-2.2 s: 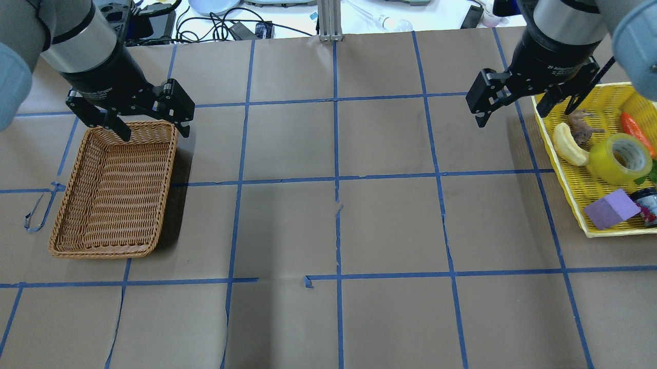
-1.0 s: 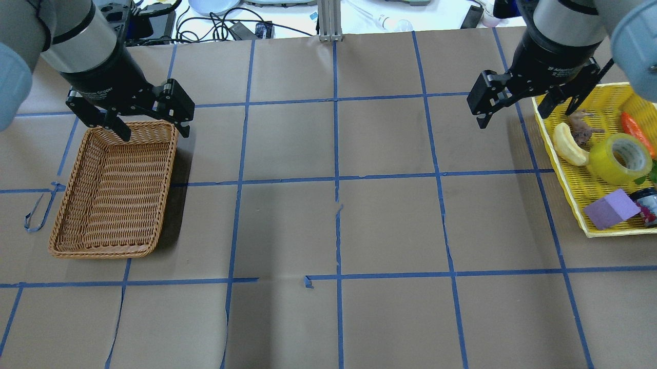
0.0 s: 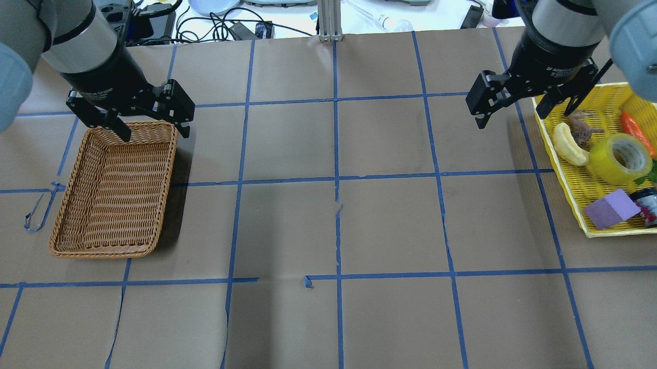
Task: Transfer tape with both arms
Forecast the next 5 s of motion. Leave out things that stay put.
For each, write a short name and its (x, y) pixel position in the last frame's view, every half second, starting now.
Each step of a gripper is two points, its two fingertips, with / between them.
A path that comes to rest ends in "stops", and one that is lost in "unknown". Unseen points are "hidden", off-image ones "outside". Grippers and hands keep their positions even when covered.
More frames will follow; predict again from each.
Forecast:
yellow tape roll: (620, 159) (620, 159) (620, 159) (620, 159) (620, 159) (620, 159) (620, 159) (622, 161) (628, 163) (608, 146) (513, 132)
robot's right gripper: (481, 124)/(537, 115) (482, 124)/(537, 115) (484, 126)/(540, 117) (516, 115)/(570, 111) (588, 113)/(636, 114) (601, 132)/(644, 135) (599, 149)/(638, 154) (592, 160)/(626, 165) (604, 163)/(614, 165) (604, 140)/(614, 142) (482, 124)/(492, 124)

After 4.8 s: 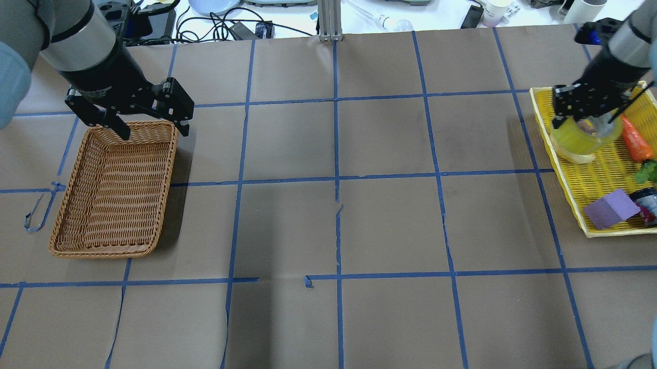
yellow tape roll: (586, 130) (442, 141) (361, 181) (341, 209) (335, 215) (335, 215) (335, 215) (335, 215) (335, 215) (336, 217) (331, 210)
robot's left gripper: (131, 136)/(185, 132) (131, 136)/(185, 132) (134, 138)/(188, 134) (136, 135)/(189, 132) (137, 135)/(189, 131) (139, 137)/(192, 133) (194, 148)/(239, 140) (271, 174)/(309, 163) (297, 218)/(335, 208) (302, 230)/(333, 222) (312, 222)/(321, 219)
robot's right gripper: (553, 125)/(563, 126) (408, 135)/(417, 136) (334, 179)/(343, 180) (317, 211)/(325, 210) (306, 211)/(324, 211) (316, 174)/(356, 175) (386, 140)/(428, 136) (431, 134)/(477, 128) (442, 135)/(491, 128) stops

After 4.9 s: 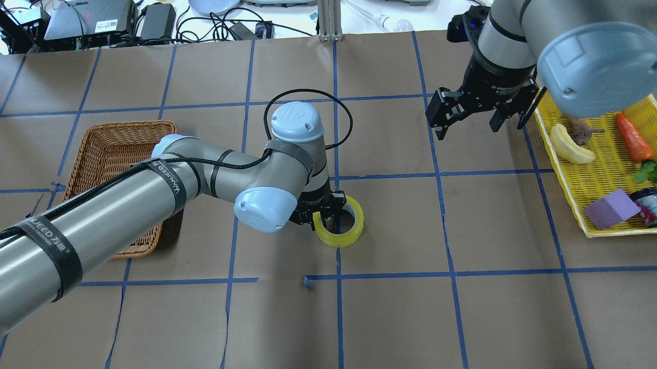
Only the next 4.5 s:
yellow tape roll: (338, 221) (304, 160) (219, 142) (141, 158) (126, 181) (128, 187) stops
robot's left gripper: (313, 226)/(322, 224) (283, 167)/(292, 165) (196, 137)/(204, 137) (115, 150)/(123, 152) (98, 173)/(105, 175) (95, 174)/(112, 178) (100, 134)/(140, 138) (155, 101)/(204, 100) (186, 116)/(237, 115) (189, 115)/(240, 113)
robot's right gripper: (441, 135)/(491, 129) (441, 135)/(492, 128) (441, 137)/(492, 130) (442, 141)/(493, 134) (442, 141)/(492, 134) (443, 143)/(493, 136) (445, 133)/(496, 127) (453, 127)/(506, 119) stops

